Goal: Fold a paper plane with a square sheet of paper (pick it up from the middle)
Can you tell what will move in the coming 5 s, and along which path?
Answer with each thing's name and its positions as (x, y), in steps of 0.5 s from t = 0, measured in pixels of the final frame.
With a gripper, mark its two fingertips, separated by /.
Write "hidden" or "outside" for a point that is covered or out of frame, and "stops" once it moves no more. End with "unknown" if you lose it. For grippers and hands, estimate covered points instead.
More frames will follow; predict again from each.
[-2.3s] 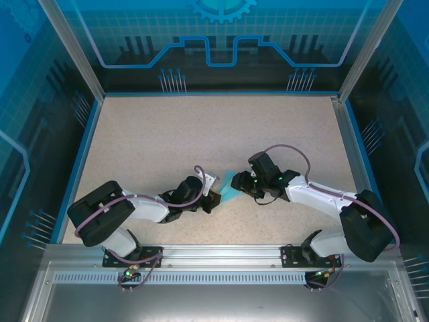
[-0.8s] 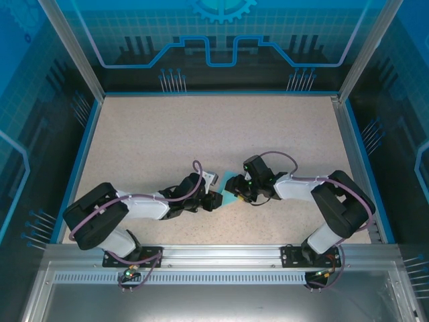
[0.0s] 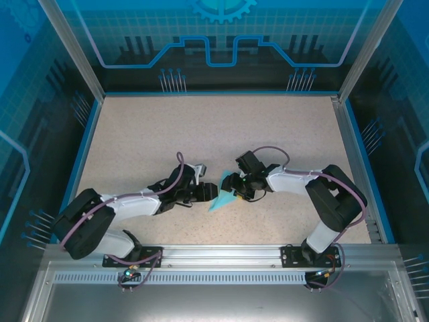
robot's left gripper: (210, 192)/(218, 191) (216, 197)/(222, 197) (219, 198)/(223, 197) (222, 197)/(223, 197) (222, 196)/(222, 196) (222, 194)/(223, 194) (219, 195)/(222, 195) (215, 192)/(220, 192) (219, 197)/(222, 196) stops

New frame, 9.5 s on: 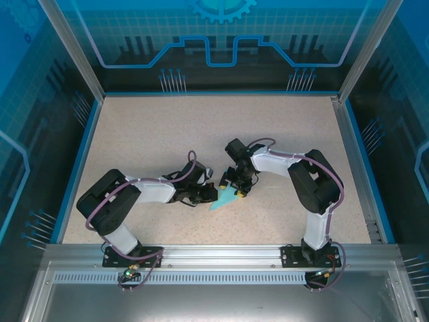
robot's left gripper: (216, 198)/(217, 198) (217, 198)/(217, 198) (217, 198)/(217, 198) (217, 198)/(217, 198) (217, 198)/(217, 198) (217, 198)/(217, 198) (217, 198)/(217, 198) (224, 189)/(224, 189) (221, 194)/(221, 194) stops
robot's right gripper: (225, 191)/(237, 196) (228, 184)/(241, 189) (222, 181)/(224, 181) (224, 185)/(226, 185) (227, 185)/(228, 185) stops

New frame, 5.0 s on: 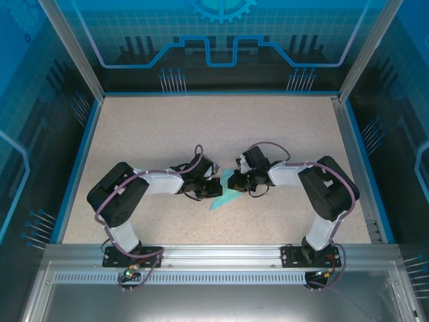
robot's left gripper: (220, 194)/(220, 194) (220, 194)/(220, 194) (220, 194)/(220, 194) (219, 195)/(219, 195) (219, 195)/(219, 195) (219, 195)/(219, 195) (218, 195)/(220, 194) (218, 199)/(220, 198) (216, 202)/(218, 202) (215, 202)/(217, 202) (215, 205)/(217, 205)
robot's right gripper: (229, 187)/(230, 187) (226, 177)/(227, 177) (227, 186)/(227, 186) (238, 172)/(238, 172) (236, 164)/(238, 164) (225, 189)/(226, 190) stops

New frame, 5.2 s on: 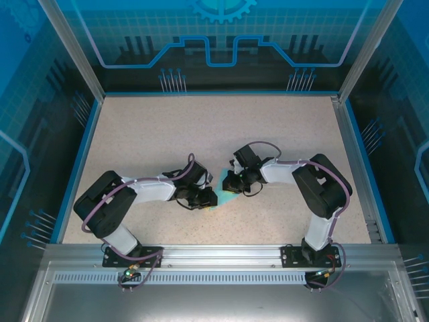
robot's left gripper: (214, 206)/(216, 205) (212, 206)/(215, 206) (211, 207)/(213, 207) (205, 213)/(206, 213) (211, 201)/(212, 201) (212, 205)/(212, 205) stops
robot's right gripper: (224, 190)/(225, 191) (223, 190)/(224, 191) (223, 190)/(224, 190) (222, 190)/(223, 191) (222, 190)/(223, 190) (223, 188)/(224, 188) (216, 194)/(217, 194) (216, 197)/(217, 197) (216, 197)/(217, 197) (222, 190)/(222, 190) (233, 175)/(233, 175)

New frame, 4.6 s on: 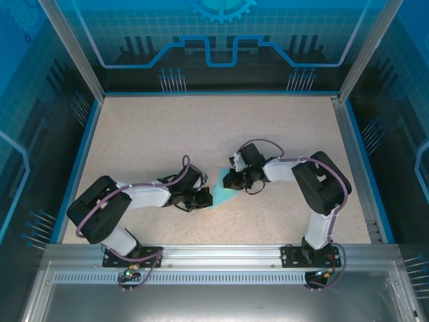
light blue folded paper: (227, 186) (226, 186) (225, 186) (224, 186) (224, 186) (223, 186) (222, 185) (221, 184) (218, 177) (216, 169) (213, 164)
robot's left gripper: (211, 204)/(211, 204) (211, 204)/(211, 204) (207, 199)/(216, 198) (186, 185)/(205, 179) (181, 187)/(201, 178) (182, 187)/(201, 179) (182, 188)/(202, 179) (187, 189)/(203, 179) (203, 181)/(211, 171) (208, 172)/(211, 167) (207, 172)/(207, 172)
robot's right gripper: (224, 186)/(225, 186) (235, 172)/(236, 173) (241, 162)/(248, 165) (228, 183)/(237, 187) (221, 183)/(228, 187) (221, 184)/(228, 188) (220, 181)/(224, 184) (218, 178)/(218, 178) (220, 159)/(221, 159) (216, 156)/(217, 157) (218, 157)/(223, 162)

